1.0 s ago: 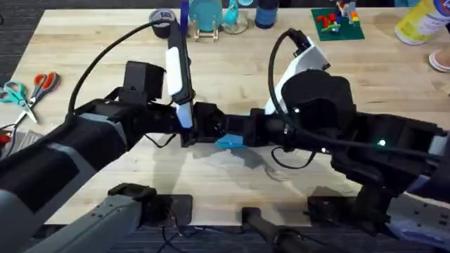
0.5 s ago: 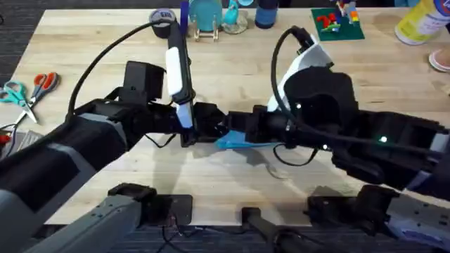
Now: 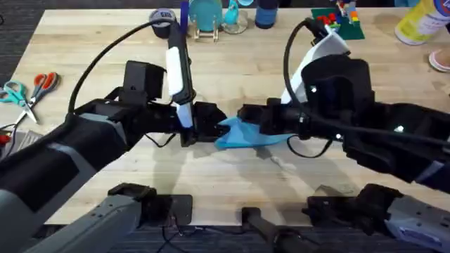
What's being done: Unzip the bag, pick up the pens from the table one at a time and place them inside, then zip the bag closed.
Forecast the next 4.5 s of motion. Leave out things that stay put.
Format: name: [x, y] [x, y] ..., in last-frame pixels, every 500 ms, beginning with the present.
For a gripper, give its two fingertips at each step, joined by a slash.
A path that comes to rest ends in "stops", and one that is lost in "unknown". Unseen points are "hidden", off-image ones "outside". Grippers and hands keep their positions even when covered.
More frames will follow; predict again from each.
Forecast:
robot's left gripper: [229, 125]/[229, 125] [229, 124]/[229, 124] [229, 125]/[229, 125] [230, 125]/[230, 125] [231, 126]/[231, 126] [230, 126]/[230, 126] [230, 126]/[230, 126] [230, 126]/[230, 126] [226, 110]/[233, 142] [221, 103]/[232, 133]
robot's right gripper: [241, 113]/[242, 113] [264, 104]/[264, 104] [296, 97]/[296, 97] [309, 104]/[309, 104] [307, 116]/[307, 116] [309, 99]/[329, 109] [317, 72]/[352, 80] [295, 118]/[323, 100] stops

